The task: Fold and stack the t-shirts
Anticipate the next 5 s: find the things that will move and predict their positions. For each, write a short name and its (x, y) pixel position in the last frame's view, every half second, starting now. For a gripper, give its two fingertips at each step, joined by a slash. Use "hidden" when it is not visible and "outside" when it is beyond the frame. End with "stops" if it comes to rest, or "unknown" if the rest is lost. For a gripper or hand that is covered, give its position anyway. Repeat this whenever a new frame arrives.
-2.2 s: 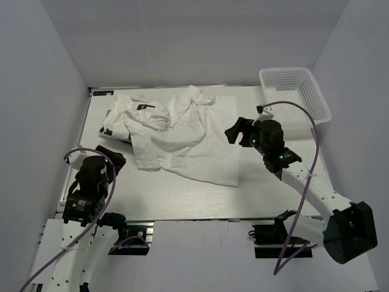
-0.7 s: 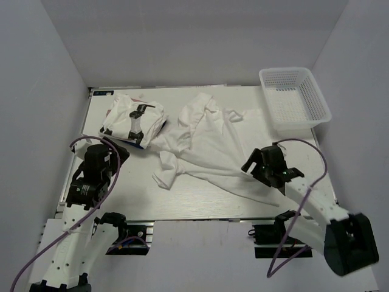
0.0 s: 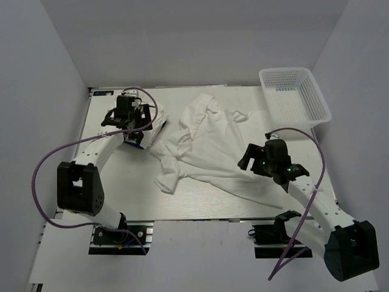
white SpongeBob t-shirt: (218, 151) (218, 151) (218, 151) (218, 151) (218, 151) (218, 151) (218, 151) (215, 149) (196, 138) (188, 134) (188, 134)
stack of folded t-shirts: (134, 122) (134, 120) (122, 109) (110, 99) stops
robot's left gripper: (129, 127)/(149, 124) (135, 117)/(153, 120) (121, 105)/(138, 107) (110, 94)/(127, 94) (134, 102)/(151, 103) (173, 140)/(188, 145) (172, 129)/(183, 131) (174, 128)/(174, 128) (122, 95)/(140, 91) (123, 149)/(142, 140) (126, 183)/(140, 171)
robot's right gripper: (239, 164)/(255, 168) (237, 166)/(253, 171) (237, 167)/(253, 171) (236, 166)/(253, 169) (242, 162)/(259, 167) (243, 172)/(260, 177) (243, 174)/(260, 180) (243, 175)/(261, 181) (243, 165)/(261, 171) (231, 164)/(248, 167) (222, 182)/(240, 179)

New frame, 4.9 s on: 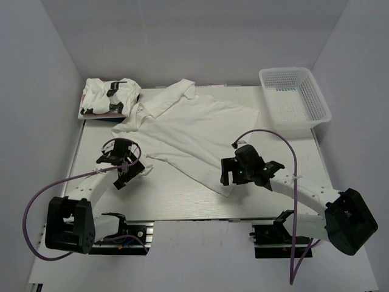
white SpongeBob t-shirt: (188, 134) (188, 134) (188, 134) (188, 134) (181, 130) (164, 129) (158, 160) (174, 172) (190, 165) (191, 164) (192, 162)
robot's left gripper: (125, 184)/(140, 172) (128, 179)/(137, 170) (135, 170)/(135, 170) (132, 166)/(132, 166) (126, 146)/(126, 146) (78, 92)/(78, 92) outside (113, 49)/(113, 49) (142, 90)/(158, 85) (140, 100)/(157, 95) (151, 131)/(168, 128)
robot's right gripper: (221, 180)/(238, 178) (221, 186)/(238, 181) (216, 190)/(230, 181) (221, 190)/(225, 188) (229, 162)/(229, 162) (266, 106)/(266, 106) (334, 81)/(334, 81) (258, 85)/(258, 85) (233, 107)/(248, 104) (230, 115)/(248, 114) (231, 141)/(247, 143)

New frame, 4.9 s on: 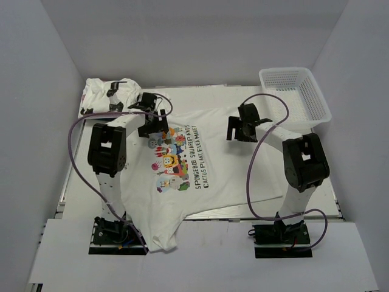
white SpongeBob t-shirt: (191, 164) (196, 155) (198, 143) (197, 142) (197, 142) (198, 144) (200, 148) (202, 150) (202, 141) stops
robot's left gripper: (149, 135)/(166, 132) (162, 111)/(178, 109) (169, 98)/(184, 95) (134, 128)/(151, 119) (124, 182)/(137, 168) (117, 184)/(130, 169) (134, 177)/(149, 164) (142, 172)/(158, 162) (146, 151)/(161, 142) (144, 145)/(160, 138) (141, 143)/(159, 136)
robot's right gripper: (229, 138)/(246, 140) (237, 135)/(253, 140) (236, 127)/(253, 128) (181, 171)/(195, 159) (157, 213)/(171, 202) (161, 203)/(161, 203) (174, 209)/(174, 209) (187, 213)/(187, 213) (180, 186)/(180, 186) (197, 183)/(203, 182) (215, 162)/(233, 161)

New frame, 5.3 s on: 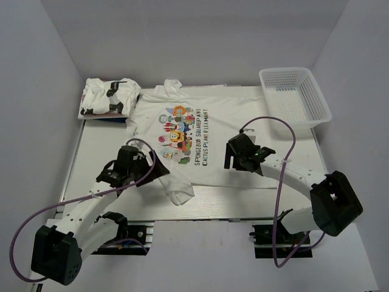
white SpongeBob t-shirt: (201, 141) (201, 141) (201, 141) (202, 140) (202, 138) (202, 138) (202, 138) (200, 142) (196, 147) stops
robot's left gripper: (153, 178)/(169, 171) (176, 190)/(179, 189) (159, 183)/(159, 183) (168, 139)/(184, 140) (160, 158)/(180, 158) (172, 160)/(190, 161) (184, 155)/(184, 155) (171, 178)/(171, 178) (144, 214)/(164, 204) (144, 216)/(164, 206) (142, 230)/(160, 221)
robot's right gripper: (228, 164)/(247, 166) (229, 166)/(247, 169) (230, 168)/(248, 171) (228, 169)/(246, 172) (228, 169)/(245, 172) (226, 169)/(243, 172) (225, 170)/(242, 173) (226, 171)/(242, 173) (226, 169)/(242, 172) (233, 165)/(251, 169) (245, 167)/(263, 174)

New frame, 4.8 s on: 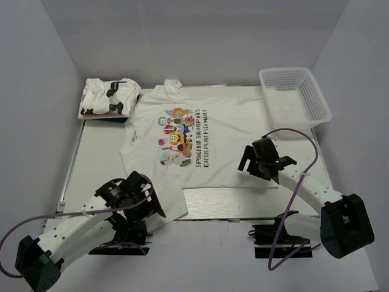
white SpongeBob t-shirt: (196, 148) (196, 148) (196, 148) (196, 148) (197, 146) (199, 143) (199, 135) (198, 127) stops
robot's left gripper: (146, 228)/(165, 217) (145, 222)/(157, 216) (145, 224)/(158, 219) (154, 225)/(162, 223) (155, 223)/(155, 223) (180, 194)/(180, 194) (170, 148)/(170, 148) (157, 122)/(158, 121) (144, 124)/(162, 117) (150, 151)/(167, 145) (148, 151)/(164, 145)
robot's right gripper: (240, 167)/(257, 174) (250, 167)/(268, 175) (257, 169)/(274, 178) (257, 177)/(272, 188) (260, 182)/(268, 188) (263, 180)/(263, 180) (259, 158)/(259, 158) (256, 134)/(257, 135) (240, 130)/(256, 135) (234, 138)/(251, 142) (238, 113)/(255, 117)

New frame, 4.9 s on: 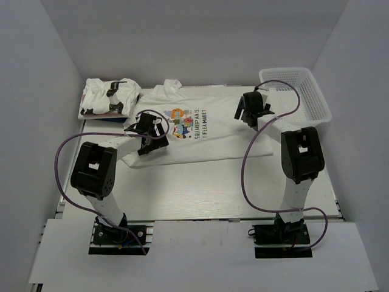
white SpongeBob t-shirt: (198, 127) (197, 129) (194, 154) (193, 163) stops
robot's left gripper: (148, 151)/(164, 145) (147, 150)/(164, 145) (142, 179)/(158, 170) (146, 189)/(161, 177) (158, 179)/(174, 170) (168, 153)/(184, 147) (158, 117)/(176, 110) (148, 109)/(163, 103) (151, 101)/(164, 97) (157, 102)/(157, 102) (153, 100)/(153, 100)
robot's right gripper: (240, 116)/(257, 120) (230, 134)/(246, 137) (236, 164)/(252, 170) (235, 178)/(252, 181) (232, 170)/(250, 173) (233, 168)/(250, 171) (232, 138)/(250, 143) (236, 130)/(254, 135) (237, 130)/(255, 135) (236, 119)/(252, 125) (241, 120)/(256, 125)

